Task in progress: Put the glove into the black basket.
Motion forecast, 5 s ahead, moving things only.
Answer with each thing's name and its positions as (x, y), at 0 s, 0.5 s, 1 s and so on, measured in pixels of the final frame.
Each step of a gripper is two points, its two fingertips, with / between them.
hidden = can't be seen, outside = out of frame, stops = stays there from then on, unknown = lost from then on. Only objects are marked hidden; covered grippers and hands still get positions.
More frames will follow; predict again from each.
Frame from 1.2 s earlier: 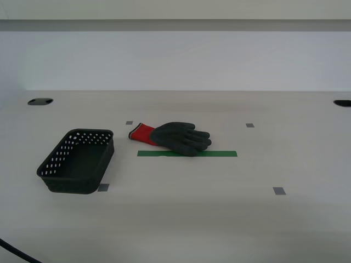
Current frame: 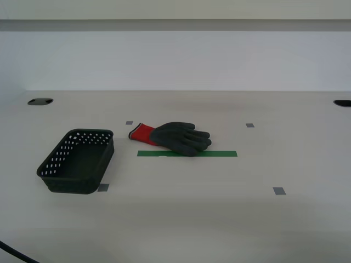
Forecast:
dark glove with red cuff: (172, 138) (172, 138) (172, 138) (172, 138) (172, 138) (172, 137) (171, 137) (170, 137) (169, 135) (172, 123) (172, 90)
robot's left gripper: outside outside (154, 53)/(154, 53) (163, 105)/(163, 105) (178, 123)/(178, 123) (176, 126)/(181, 127) (165, 134)/(183, 141) (163, 133)/(180, 140) (169, 137)/(170, 137) (171, 120)/(171, 120) (172, 84)/(172, 84)

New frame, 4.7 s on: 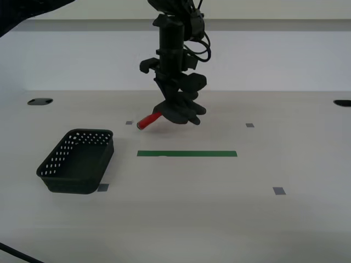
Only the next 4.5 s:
dark glove with red cuff: (175, 111) (169, 74) (139, 91) (109, 107) (78, 124) (78, 130) (78, 136) (77, 140) stops
black perforated basket: (77, 161) (77, 161) (76, 161) (74, 161) (72, 161) (68, 161) (64, 161) (60, 162) stops
robot's left gripper: (170, 105)/(171, 105) (162, 66)/(162, 66) (125, 48)/(125, 48) (72, 89)/(72, 89) (69, 118)/(69, 118) (78, 128)/(79, 128) (54, 111)/(54, 111) (40, 112)/(58, 116) (52, 103)/(53, 104) (53, 103)/(54, 103)

